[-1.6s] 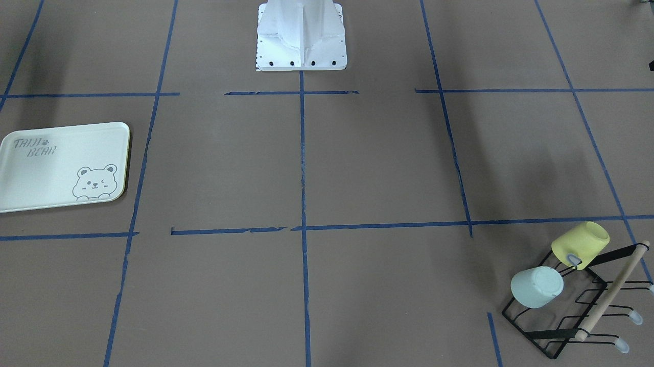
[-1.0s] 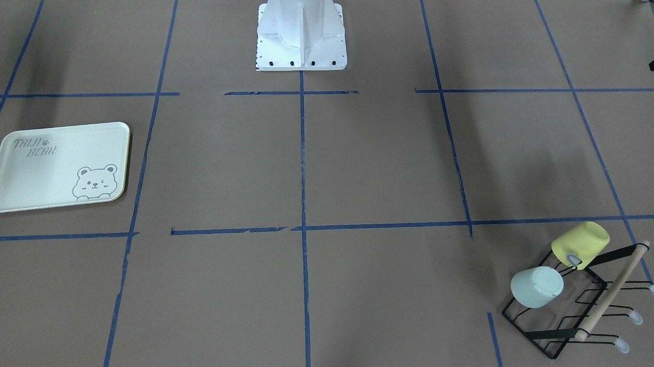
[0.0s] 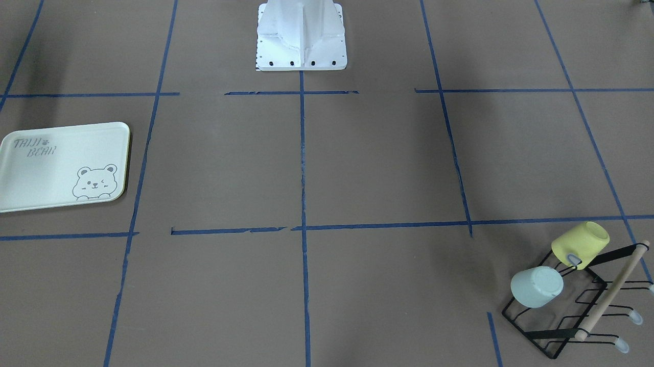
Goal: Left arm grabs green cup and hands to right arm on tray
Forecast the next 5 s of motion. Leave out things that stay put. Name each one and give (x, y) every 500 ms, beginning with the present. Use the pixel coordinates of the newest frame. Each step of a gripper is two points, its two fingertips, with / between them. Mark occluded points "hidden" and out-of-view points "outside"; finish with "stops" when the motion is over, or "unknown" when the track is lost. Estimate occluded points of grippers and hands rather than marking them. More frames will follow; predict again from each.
pale green cup: (536, 286) (536, 286) (536, 286) (536, 286) (536, 286) (536, 286) (538, 287) (539, 288) (541, 288) (531, 263) (517, 233)
robot's left gripper: outside outside (649, 213)/(599, 208) (591, 263)/(542, 260) (559, 279)/(512, 276) (566, 285)/(519, 283) (567, 286)/(520, 285) (566, 287)/(519, 286) (559, 287)/(525, 286) (585, 247)/(548, 247) (575, 199)/(541, 201)

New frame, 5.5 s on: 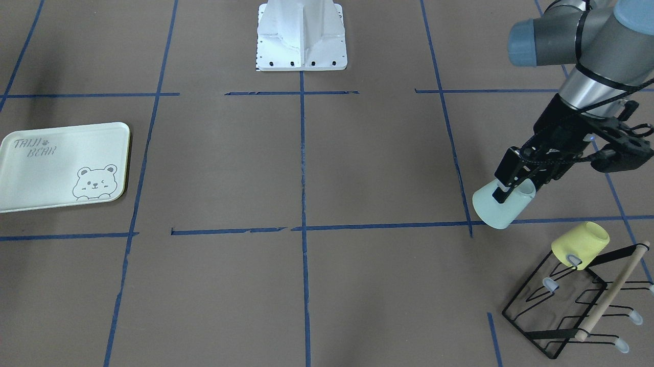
pale green cup: (504, 203) (452, 174) (401, 146) (378, 113) (355, 79) (335, 53) (327, 55) (320, 57) stops
robot's left gripper: (522, 196)/(497, 199) (459, 177)/(442, 178) (414, 145)/(402, 140) (383, 116)/(375, 105) (358, 82)/(353, 67) (338, 63)/(340, 46) (330, 61)/(331, 45) (324, 67)/(325, 53) stops
robot's right gripper: outside (59, 136)/(22, 152) (154, 128)/(127, 149) (218, 90)/(203, 119) (246, 44)/(243, 81) (257, 28)/(262, 67) (270, 28)/(275, 67) (284, 27)/(288, 65) (299, 26)/(300, 64) (310, 29)/(309, 65) (317, 38)/(316, 58)

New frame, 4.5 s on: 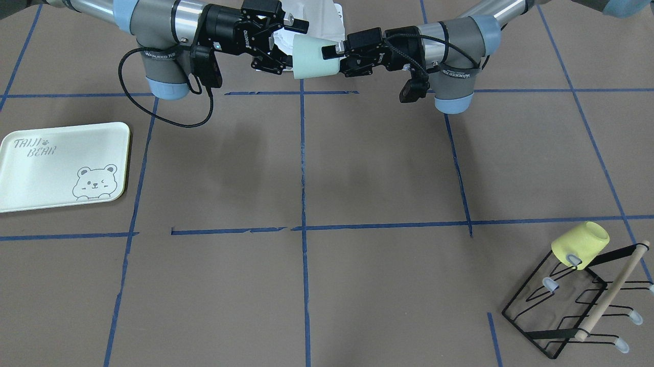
pale green cup: (316, 57) (316, 57) (316, 58) (316, 59) (316, 61) (316, 64) (310, 84) (293, 105) (243, 125) (186, 140) (106, 141)
robot's left gripper: (321, 68)/(322, 54) (321, 67)/(321, 53) (321, 68)/(321, 53) (321, 68)/(321, 53) (323, 69)/(324, 52) (329, 94)/(329, 76) (364, 166)/(353, 167) (423, 189)/(395, 197) (479, 176)/(440, 182) (566, 160)/(523, 159) outside/(624, 124)
robot's right gripper: (310, 29)/(309, 65) (317, 39)/(316, 58) (318, 45)/(318, 53) (318, 46)/(317, 53) (318, 52)/(318, 54) (318, 54)/(318, 55) (315, 67)/(315, 68) (309, 102)/(308, 103) (278, 121)/(276, 122) (200, 142)/(198, 143) (68, 143)/(65, 144)

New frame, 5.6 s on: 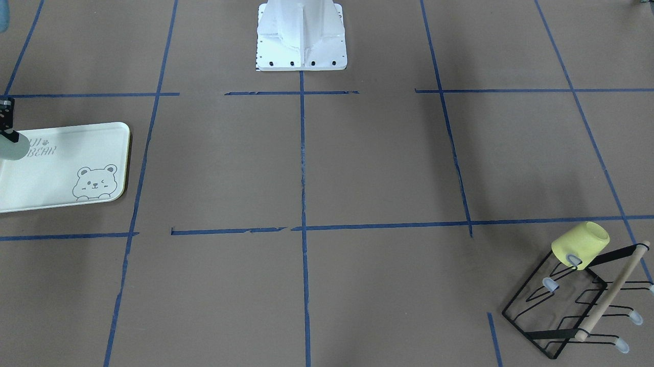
pale green cup: (5, 143) (24, 161) (33, 162) (40, 160) (47, 158) stops
robot's right gripper: (17, 139)/(15, 140) (38, 162)/(36, 162) (65, 162)/(63, 162) (74, 158)/(58, 159) (65, 145)/(25, 150) (4, 120)/outside outside outside stops

